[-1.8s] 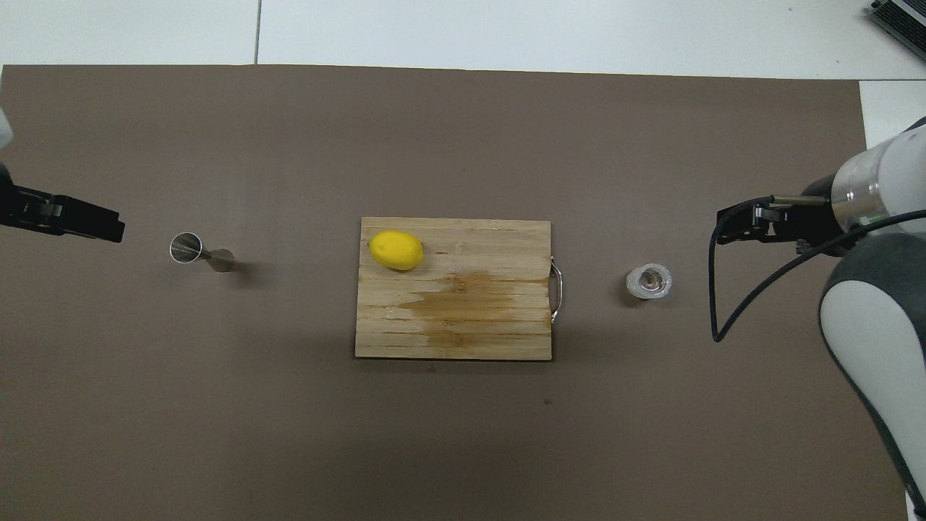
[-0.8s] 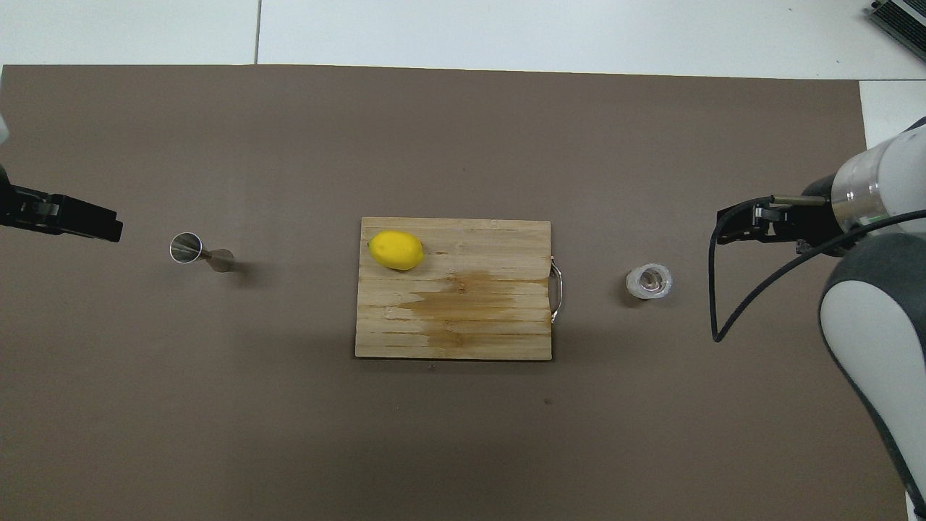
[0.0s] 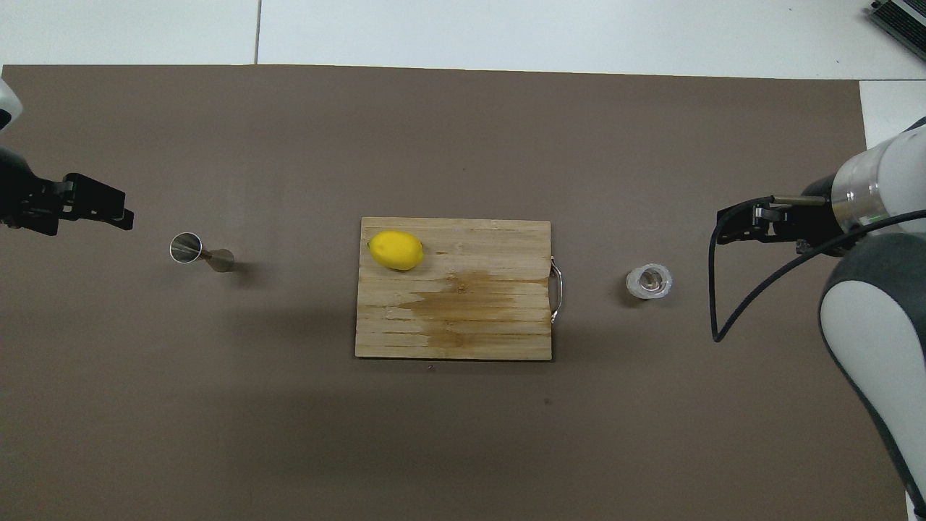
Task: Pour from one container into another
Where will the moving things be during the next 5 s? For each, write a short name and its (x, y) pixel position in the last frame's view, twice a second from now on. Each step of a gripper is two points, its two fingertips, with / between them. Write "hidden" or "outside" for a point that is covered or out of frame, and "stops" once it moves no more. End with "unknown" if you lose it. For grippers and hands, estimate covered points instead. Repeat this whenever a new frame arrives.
robot's left gripper: (122, 217)/(53, 228) (101, 220)/(61, 260) (130, 229)/(105, 280) (157, 230)/(146, 284) (178, 239)/(170, 292) (188, 237)/(182, 289) (193, 232)/(187, 285) (195, 230)/(190, 283) (195, 228)/(190, 282) (200, 232)/(196, 279) (201, 243)/(200, 266)

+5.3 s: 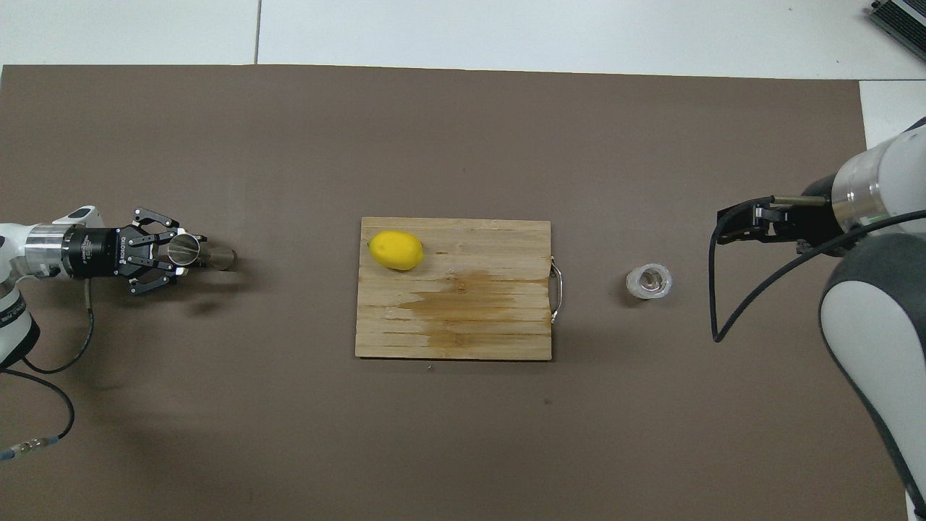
steel jigger: (200, 253) (204, 235) (220, 222) (286, 217) (339, 225) (417, 251) (446, 271) (456, 284) stops
robot's left gripper: (202, 239)/(202, 262) (208, 218)/(207, 243) (243, 206)/(243, 232) (301, 200)/(302, 227) (378, 216)/(381, 242) (440, 240)/(445, 265) (462, 264)/(468, 287) (459, 270)/(466, 292) stops

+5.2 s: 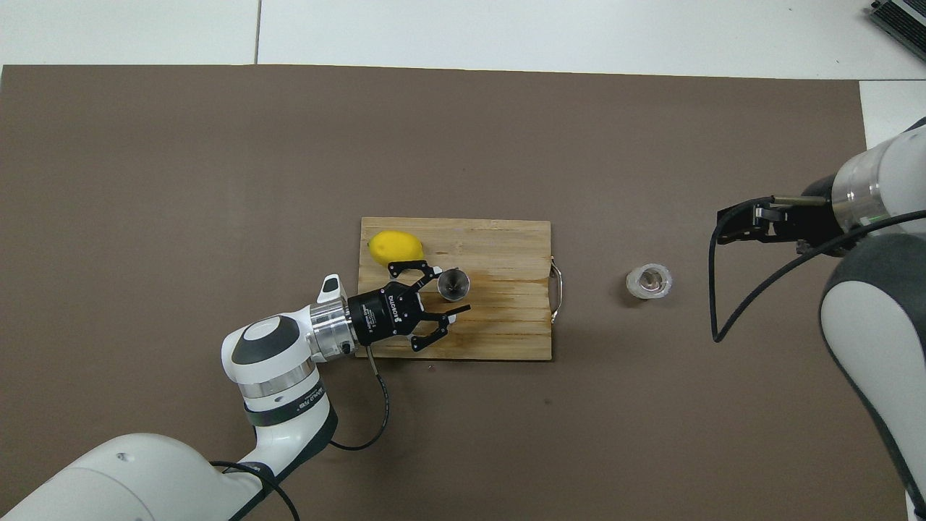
robot's left gripper: (457, 269)/(467, 301) (445, 259)/(462, 311) (427, 253)/(439, 308) (380, 237)/(379, 296) (306, 210)/(291, 270) (244, 188)/(213, 244) (178, 162)/(127, 204) (129, 151)/(56, 165) (139, 204)/(58, 199) (116, 249)/(34, 246) (116, 246)/(33, 242)
robot's right gripper: (797, 243)/(723, 234) (797, 243)/(723, 234) (797, 243)/(723, 234) (819, 242)/(745, 231) (804, 238)/(730, 239) (785, 223)/(722, 249) (752, 228)/(710, 272) (729, 236)/(708, 284) (696, 244)/(684, 291) (673, 248)/(665, 296) (654, 253)/(649, 299)

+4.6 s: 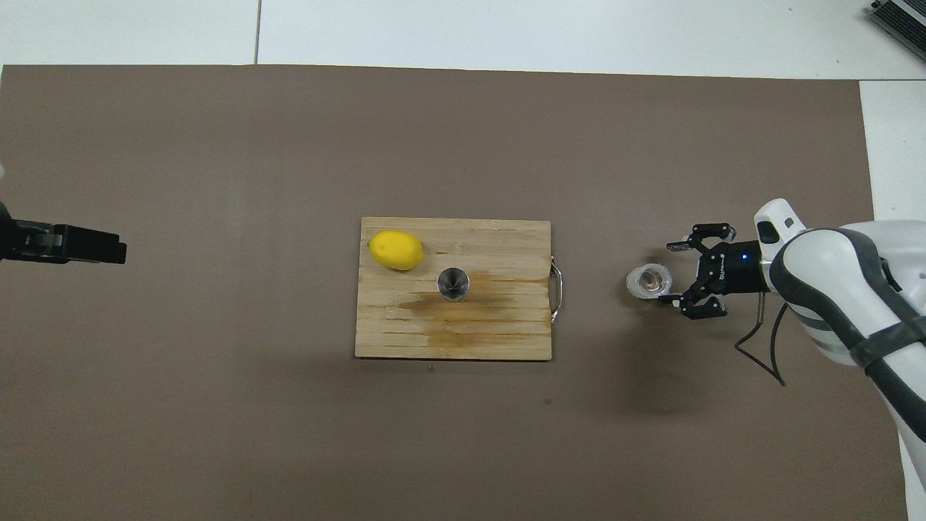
small clear glass: (648, 281) (648, 281) (646, 281) (644, 281) (643, 280) (642, 276) (633, 266) (606, 258) (564, 254) (523, 257) (497, 278)
robot's right gripper: (668, 249)/(661, 297) (653, 253)/(648, 299) (641, 253)/(636, 299) (640, 253)/(635, 300) (639, 253)/(635, 300) (634, 260)/(631, 290) (627, 255)/(624, 282) (599, 244)/(595, 274) (556, 242)/(552, 273) (509, 250)/(504, 283) (499, 270)/(496, 304)

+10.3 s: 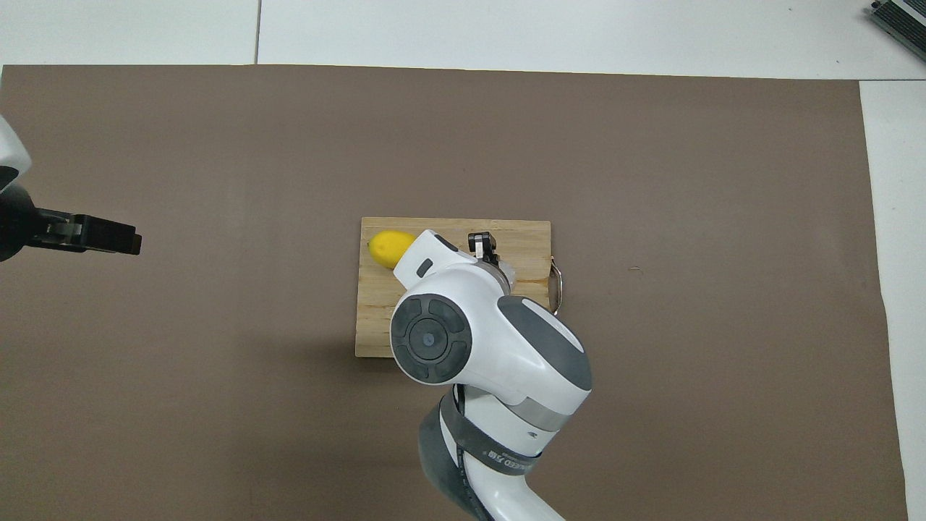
small clear glass: (493, 278) (491, 278) (488, 282) hidden hidden hidden hidden (522, 259) (559, 253) (591, 253) (602, 255)
robot's right gripper: (493, 258)/(496, 291) (490, 259)/(493, 293) (488, 264)/(489, 297) (489, 265)/(487, 299) (494, 262)/(491, 296) (498, 259)/(493, 293) (509, 253)/(502, 287) (537, 240)/(531, 274) (571, 238)/(568, 270) (603, 243)/(603, 273) (629, 252)/(630, 281)

